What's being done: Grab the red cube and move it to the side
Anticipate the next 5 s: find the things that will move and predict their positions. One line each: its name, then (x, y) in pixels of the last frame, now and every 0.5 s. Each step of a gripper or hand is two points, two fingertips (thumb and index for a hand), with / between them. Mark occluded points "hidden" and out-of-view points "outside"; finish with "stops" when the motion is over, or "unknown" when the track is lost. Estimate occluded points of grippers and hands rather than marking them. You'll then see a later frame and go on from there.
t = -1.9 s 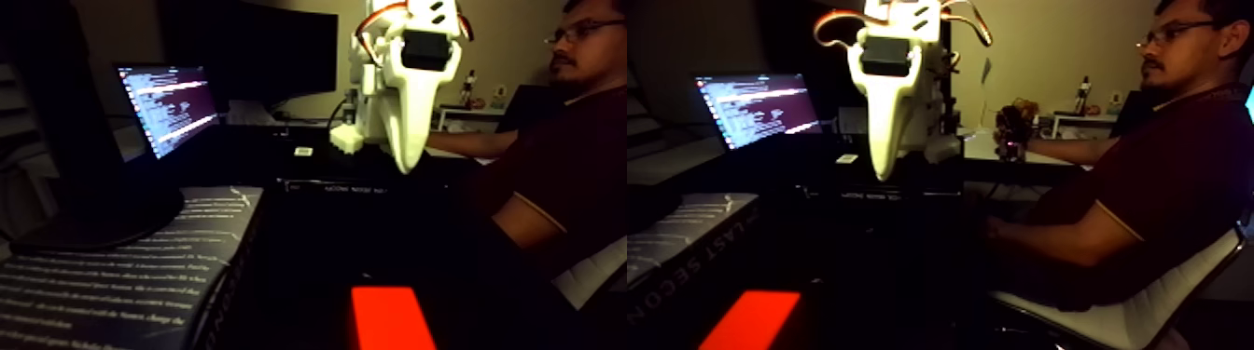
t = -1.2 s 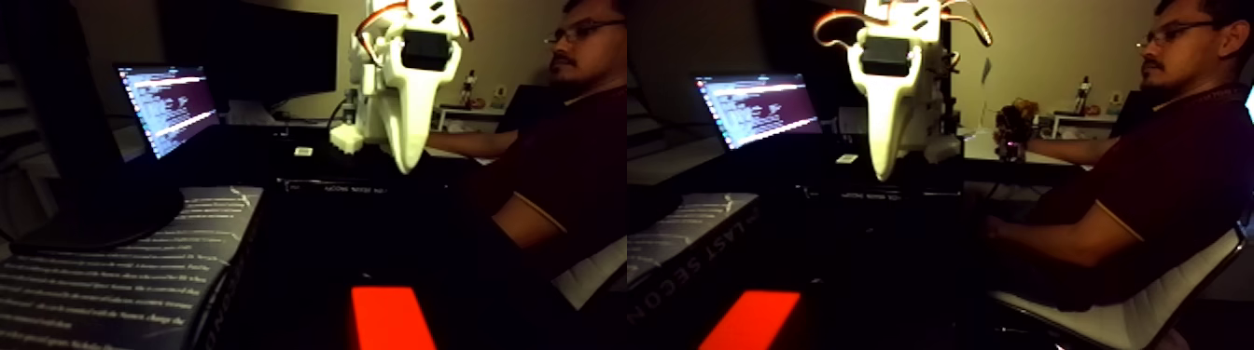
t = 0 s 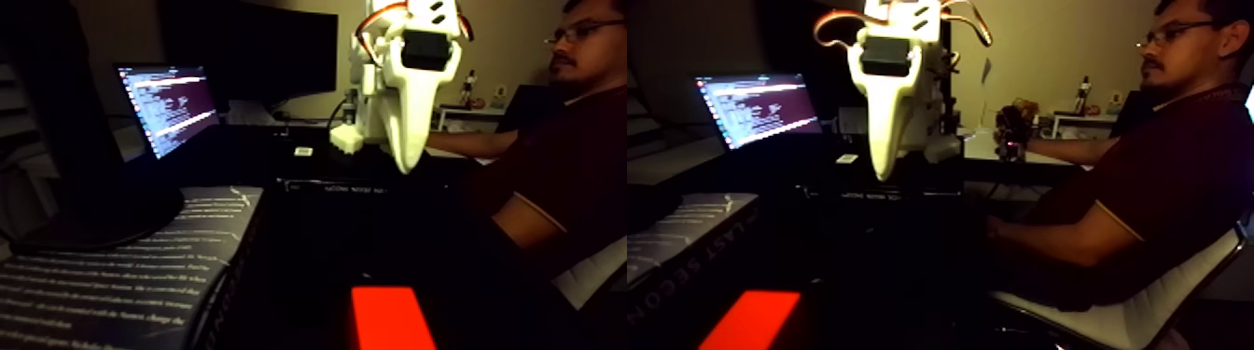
white robot gripper: (406, 172)/(400, 160) (406, 172)/(400, 160) (406, 172)/(400, 160) (403, 165)/(397, 154) (409, 134)/(402, 130) (430, 107)/(413, 109) (437, 190)/(394, 164) (468, 247)/(396, 201) (500, 304)/(398, 237) (513, 348)/(399, 275) (455, 348)/(395, 322)
human hand on the left: (974, 223)/(960, 231) (999, 160)/(987, 161) (1012, 131)/(1000, 129) (1015, 127)/(1003, 125) (1017, 113)/(1005, 111) (1017, 96)/(1006, 94) (1019, 90)/(1007, 86) stops
human hand on the right: (1019, 141)/(1005, 145) (1020, 141)/(1008, 145) (1022, 141)/(1010, 145) (1024, 137)/(1013, 140) (1027, 127)/(1015, 126) (1027, 115)/(1015, 111) outside outside outside outside outside

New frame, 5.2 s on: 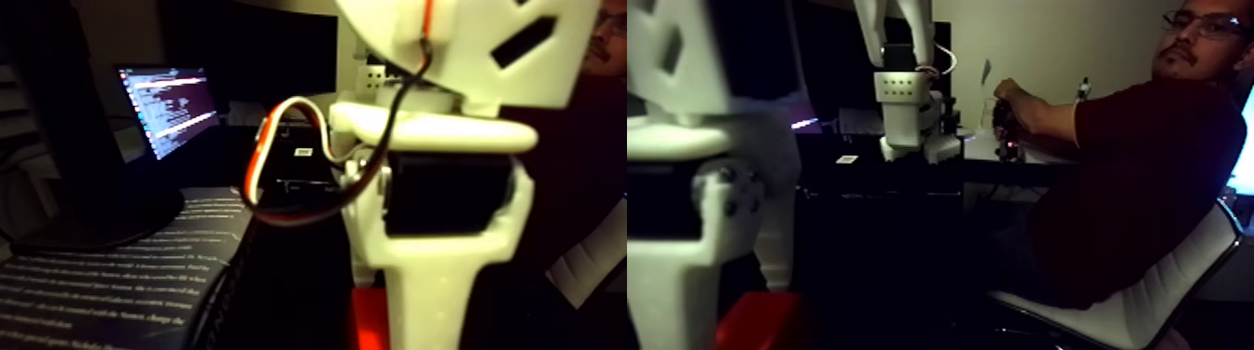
red cube: (396, 327) (396, 308) (396, 289) (380, 263) (301, 209) (221, 154) (202, 188) (196, 200) stops
white robot gripper: (431, 348)/(394, 340) (424, 337)/(390, 314) (417, 323)/(387, 287) (394, 299)/(370, 256) (306, 231)/(302, 204) (217, 162)/(233, 153) (192, 205)/(210, 186) (185, 218)/(205, 194) (178, 220)/(212, 185) (187, 183)/(216, 153) (278, 76)/(263, 67)

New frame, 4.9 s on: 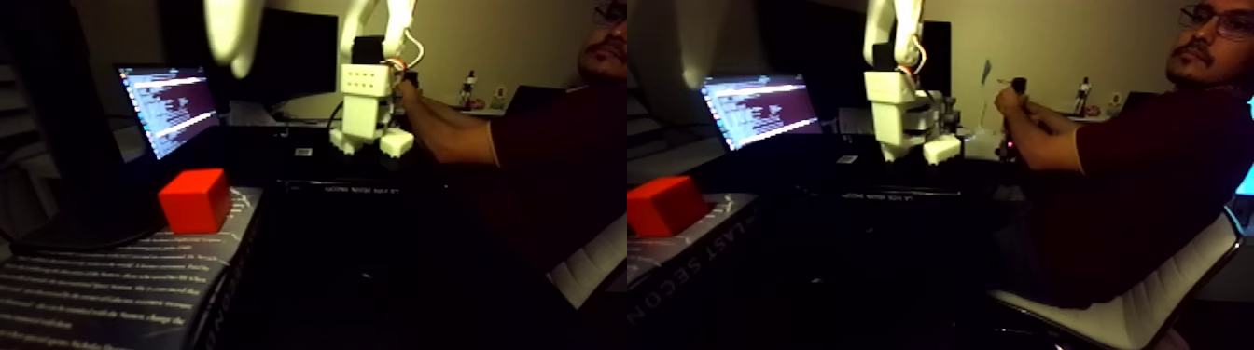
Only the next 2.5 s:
white robot gripper: (239, 76)/(225, 63) (435, 76)/(415, 86) (421, 154)/(411, 145) (419, 170)/(411, 158) stops
human hand on the left: (1015, 92)/(1005, 88) (1019, 115)/(1005, 111) (1019, 131)/(1005, 129) (1016, 133)/(1004, 131) (997, 138)/(985, 135) (970, 145)/(958, 141)
human hand on the right: (1029, 106)/(1019, 102) (1031, 121)/(1019, 119) (1029, 137)/(1017, 139) stops

